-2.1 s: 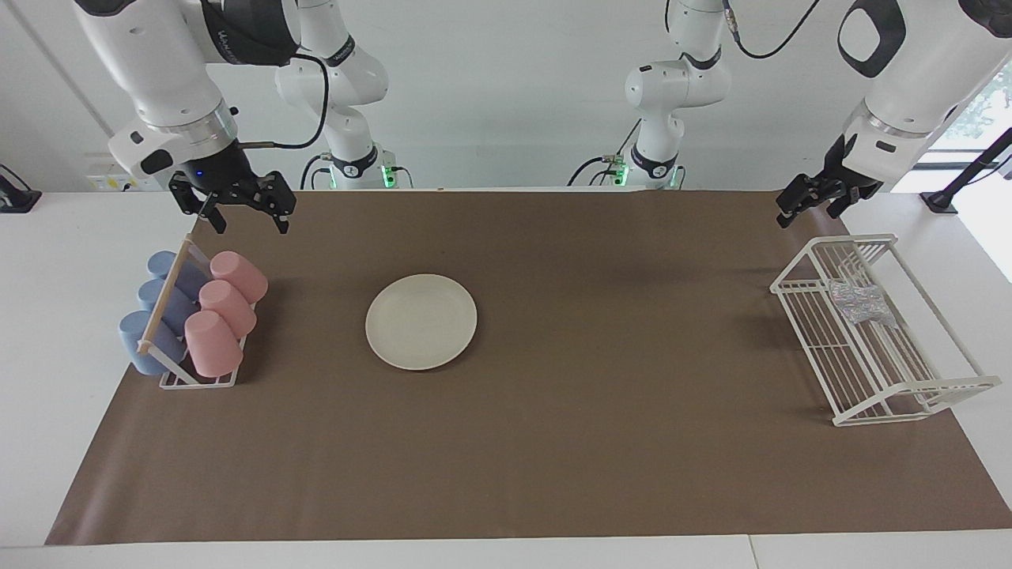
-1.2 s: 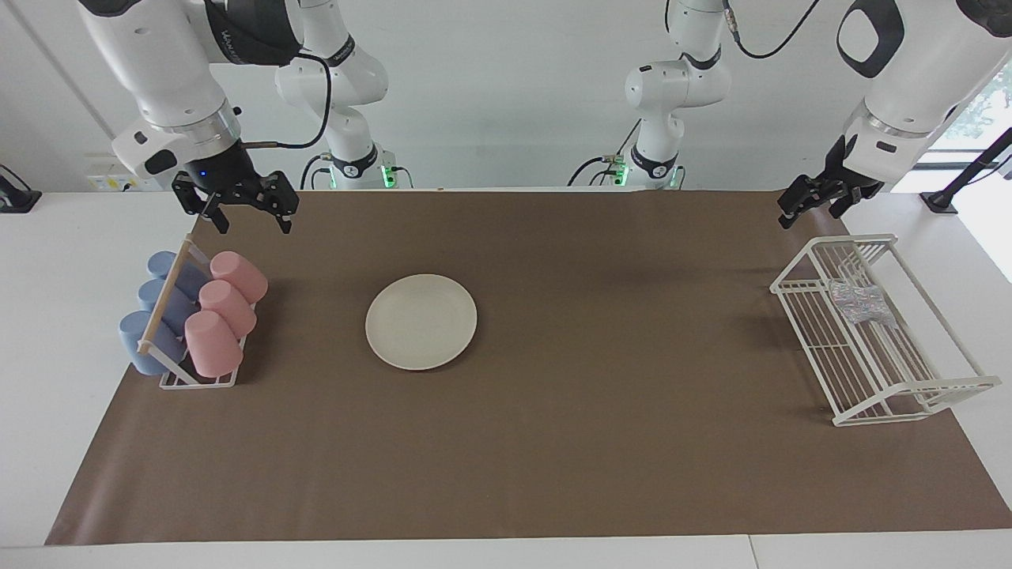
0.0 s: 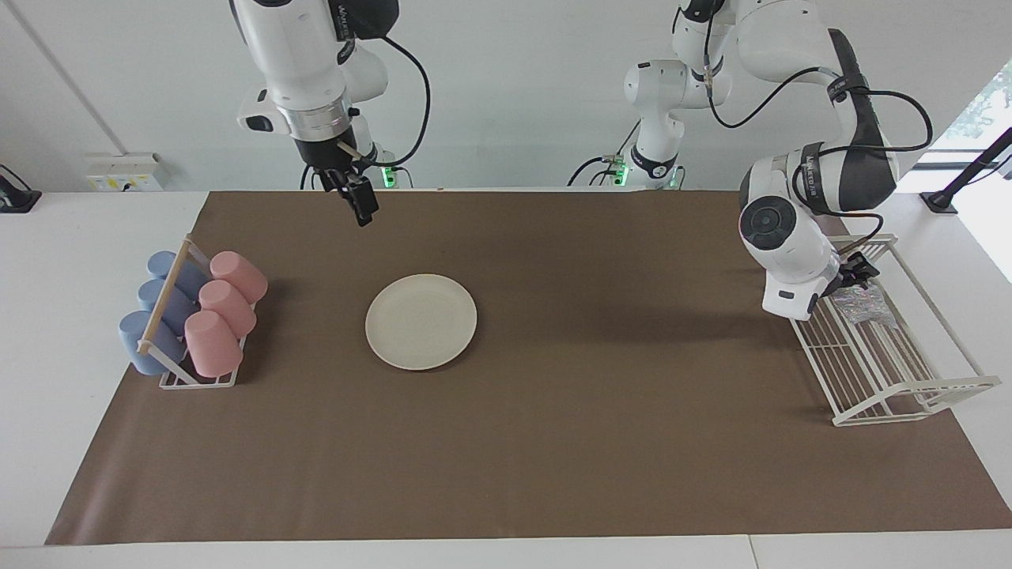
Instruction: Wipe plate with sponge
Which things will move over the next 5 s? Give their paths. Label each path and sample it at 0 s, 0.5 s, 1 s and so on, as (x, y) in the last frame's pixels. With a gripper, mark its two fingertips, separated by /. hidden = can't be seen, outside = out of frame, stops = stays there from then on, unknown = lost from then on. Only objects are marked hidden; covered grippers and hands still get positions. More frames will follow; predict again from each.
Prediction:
silver mesh sponge: (860, 303) (867, 305) (866, 303) (856, 299) (763, 272) (681, 245) (641, 233) (600, 218) (592, 212) stops
robot's left gripper: (816, 308)/(865, 285) (836, 301)/(852, 294) (848, 298)/(850, 298) (813, 274)/(814, 273) (775, 254)/(775, 254) (696, 228)/(696, 229) (637, 214)/(637, 215) (619, 200)/(619, 201) (614, 194)/(614, 195) stops
robot's right gripper: (373, 177)/(396, 213) (431, 164)/(449, 202) (435, 152)/(454, 191) (441, 152)/(457, 191) (525, 154)/(532, 193) (551, 150)/(560, 189) (556, 154)/(566, 192) (565, 176)/(578, 210) (571, 181)/(583, 214) (584, 184)/(595, 212) (598, 199)/(600, 204)

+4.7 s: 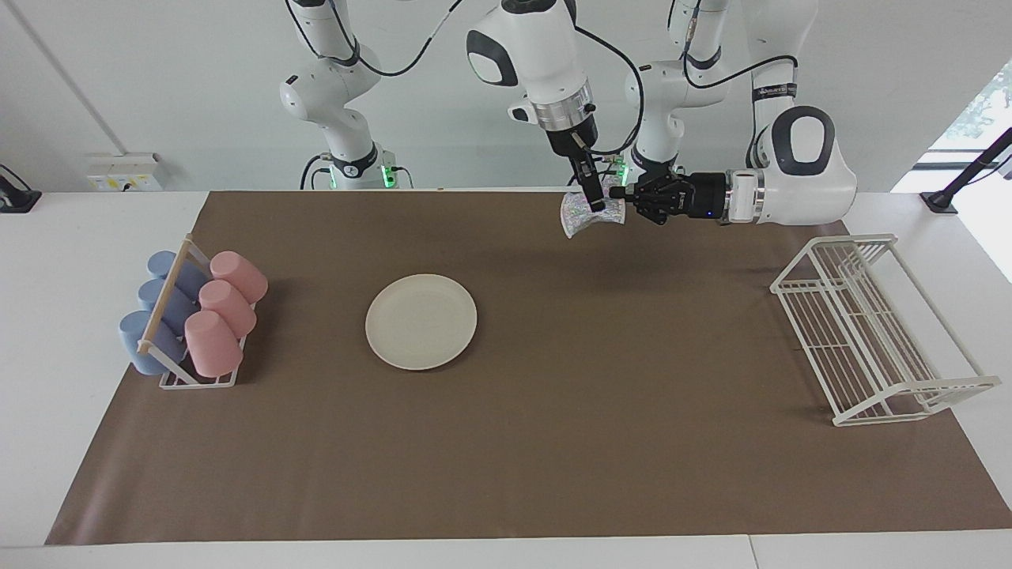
silver mesh sponge: (593, 210) (593, 205) (581, 213) (488, 268) (454, 296) (453, 300) (419, 315) (437, 308) (453, 301) (424, 316) (454, 301)
robot's left gripper: (614, 192)/(614, 193) (613, 191)/(613, 192) (613, 185)/(613, 197) (621, 178)/(623, 211) (642, 197)/(657, 226) (683, 204)/(714, 224) (725, 207)/(768, 220) stops
robot's right gripper: (595, 192)/(601, 208) (598, 200)/(600, 204) (591, 203)/(594, 207) (491, 248)/(495, 252) (457, 298)/(461, 301) (454, 296)/(458, 299) (416, 312)/(420, 314) (432, 307)/(436, 309) (448, 301)/(452, 303) (415, 316)/(420, 318) (459, 298)/(463, 301)

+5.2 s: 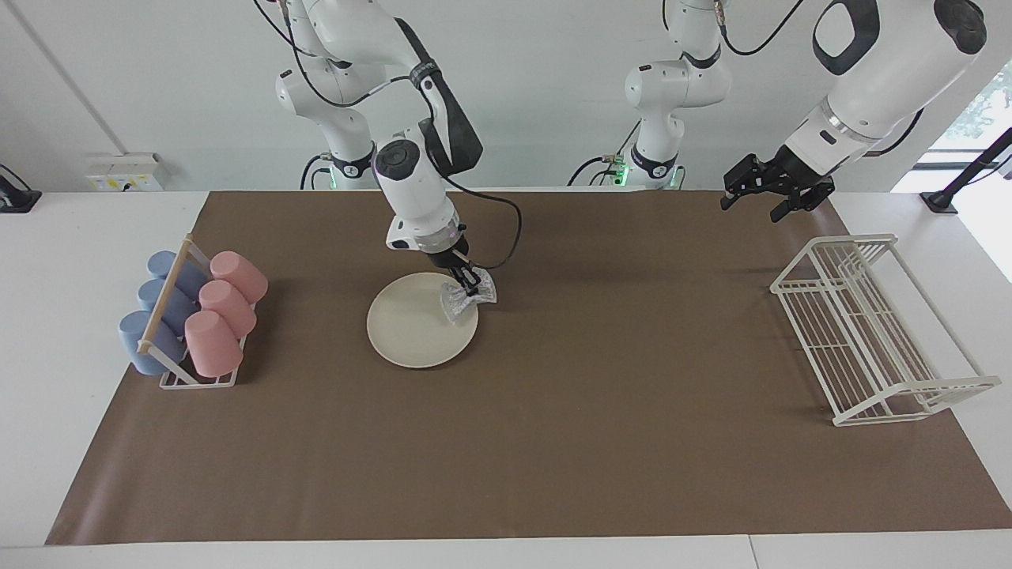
silver mesh sponge: (466, 294) (480, 266) (547, 201) (564, 186) (563, 188) (563, 188) (563, 188) (563, 188) (565, 189) (587, 198) (640, 214)
robot's left gripper: (727, 205)/(773, 216) (723, 204)/(768, 216) (694, 186)/(715, 207) (643, 183)/(651, 210) (599, 183)/(607, 209) (592, 190)/(596, 200) (587, 191)/(589, 194) (588, 192)/(588, 193) (589, 191)/(589, 191) (610, 200)/(610, 200) (675, 222)/(676, 222)
robot's right gripper: (469, 291)/(473, 295) (496, 243)/(500, 248) (552, 196)/(554, 201) (568, 183)/(570, 187) (567, 184)/(570, 188) (567, 184)/(570, 188) (567, 184)/(570, 188) (567, 184)/(569, 189) (543, 181)/(564, 206) (433, 226)/(478, 235) (345, 250)/(394, 248)

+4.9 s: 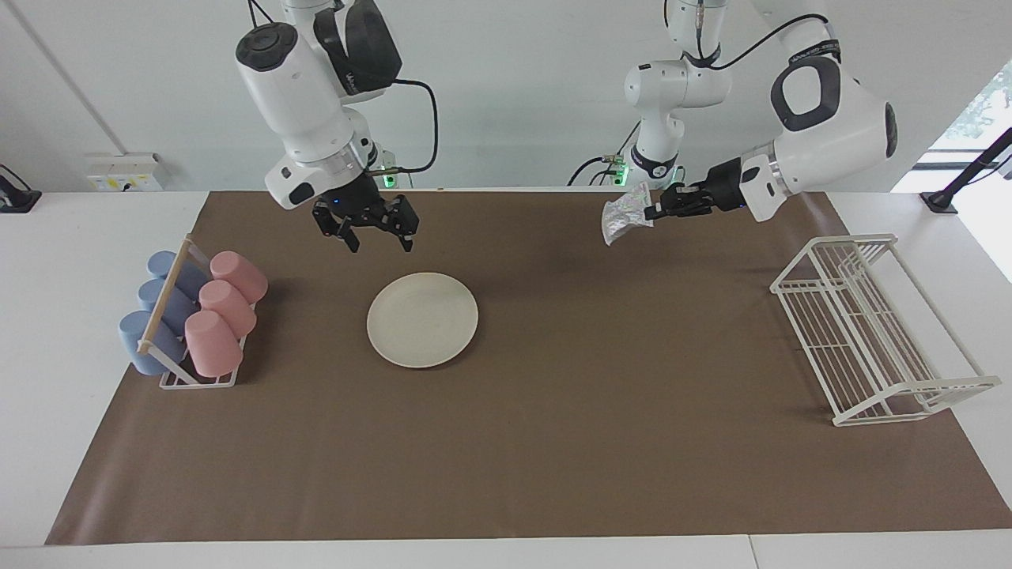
silver mesh sponge: (628, 213) (741, 224) (834, 239) (889, 270) (875, 297) (868, 303) (867, 302) stops
robot's left gripper: (666, 220)/(666, 220) (755, 221)/(756, 221) (845, 215)/(846, 214) (881, 271)/(882, 271) (857, 298)/(858, 298) (853, 302)/(854, 302) (847, 305)/(854, 301) (822, 314)/(866, 287) (814, 312)/(862, 283) (814, 287)/(863, 257) (828, 209)/(874, 192)
robot's right gripper: (348, 251)/(397, 249) (317, 249)/(368, 242) (281, 231)/(335, 225) (277, 230)/(331, 225) (264, 221)/(319, 217) (221, 224)/(278, 222) (206, 227)/(263, 223) stops

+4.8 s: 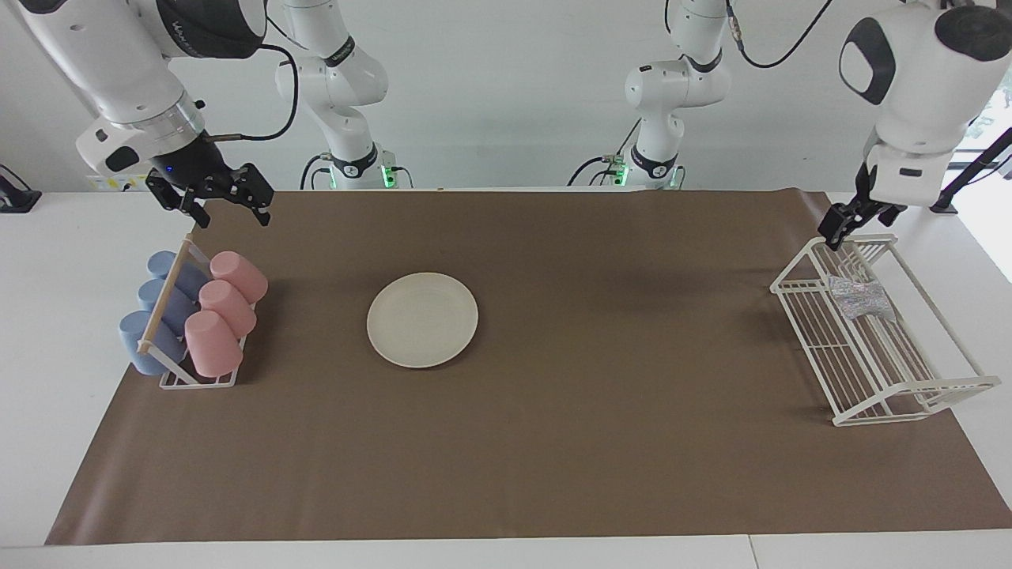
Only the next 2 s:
robot's left gripper: (835, 242)/(883, 220) (797, 192)/(843, 180) (770, 212)/(815, 203) (769, 206)/(814, 198) (774, 207)/(822, 198)

